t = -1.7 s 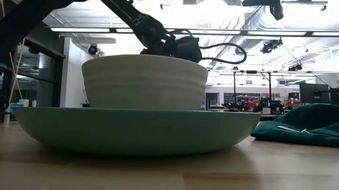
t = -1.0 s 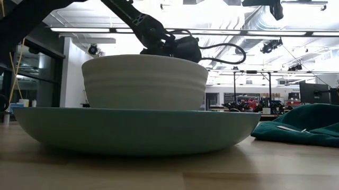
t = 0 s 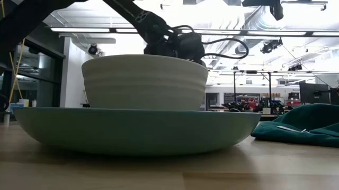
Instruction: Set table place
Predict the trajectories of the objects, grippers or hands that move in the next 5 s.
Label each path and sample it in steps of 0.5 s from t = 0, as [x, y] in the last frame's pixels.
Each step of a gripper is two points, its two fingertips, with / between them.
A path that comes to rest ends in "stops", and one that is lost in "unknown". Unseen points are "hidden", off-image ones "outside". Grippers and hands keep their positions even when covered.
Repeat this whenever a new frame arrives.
iridescent metal fork: hidden hidden hidden [196, 109] [192, 109] [184, 112] [180, 105] [175, 84] [167, 58] [151, 41] [136, 24]
robot's left gripper: [193, 110]/[193, 110] [185, 112]/[185, 112] [184, 107]/[184, 107] [190, 93]/[190, 93] [176, 93]/[176, 93] [169, 94]/[169, 94] [167, 93]/[166, 93] [169, 71]/[169, 71] [162, 49]/[162, 49] [146, 30]/[146, 30] [130, 15]/[130, 15]

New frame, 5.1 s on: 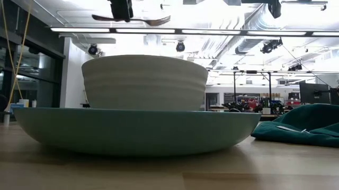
iridescent metal fork: [132, 20] [117, 11] [104, 7] [91, 14] [76, 26] [64, 35] [38, 46] [28, 57] [17, 68] [9, 78] [4, 86]
robot's left gripper: [128, 12]/[128, 12] [112, 2]/[112, 1] outside [92, 3]/[92, 3] [78, 17]/[78, 17] [69, 26]/[69, 26] [36, 33]/[36, 32] [3, 32]/[3, 32] outside outside [3, 65]/[3, 65]
robot's right gripper: [241, 2]/[241, 2] [241, 2]/[241, 2] [241, 1]/[241, 1] [240, 1]/[240, 1] outside outside outside outside outside stops

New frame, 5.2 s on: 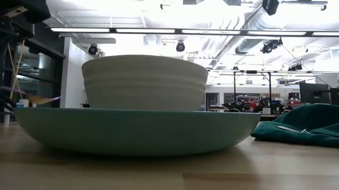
iridescent metal fork: [3, 90] [24, 95] [28, 99] [28, 107] [29, 111] [29, 112] [29, 113] [29, 116] [29, 119] [29, 121] [29, 123]
robot's left gripper: outside [20, 78]/[21, 78] [28, 84]/[29, 84] [27, 90]/[28, 90] [29, 96]/[30, 96] [26, 98]/[27, 98] [26, 98]/[27, 98] [28, 101]/[29, 101] [31, 103]/[32, 103] [36, 106]/[37, 106] [35, 106]/[36, 106]

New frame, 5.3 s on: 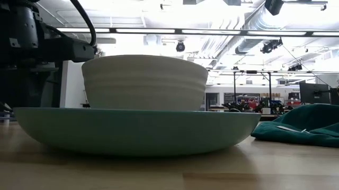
robot's left gripper: [35, 106]/[36, 106] [35, 106]/[36, 106] [32, 106]/[40, 105] [43, 99]/[48, 98] [64, 40]/[69, 39] [75, 15]/[80, 14] outside [100, 9]/[102, 7] [114, 32]/[116, 30] [109, 59]/[112, 58] [117, 67]/[120, 66]

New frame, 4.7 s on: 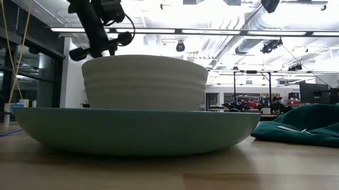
robot's left gripper: [114, 64]/[116, 63] [122, 72]/[125, 71] [130, 82]/[132, 82] [137, 73]/[138, 73] [135, 74]/[136, 74] [139, 82]/[140, 82] [137, 85]/[138, 85] [131, 85]/[132, 85] [132, 86]/[134, 86] [132, 98]/[136, 98] [129, 100]/[134, 100]
robot's right gripper: outside outside outside outside outside [244, 3]/[244, 3] [246, 4]/[246, 4] [246, 5]/[246, 5] [246, 9]/[246, 9] [247, 10]/[247, 10] [248, 13]/[248, 13]

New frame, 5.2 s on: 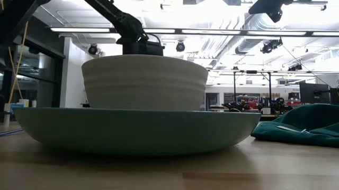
robot's left gripper: [129, 99]/[133, 99] [127, 99]/[131, 99] [126, 97]/[131, 97] [126, 104]/[131, 104] [123, 104]/[128, 104] [122, 105]/[127, 105] [119, 109]/[124, 109] [123, 109]/[128, 109] [123, 113]/[128, 112] stops

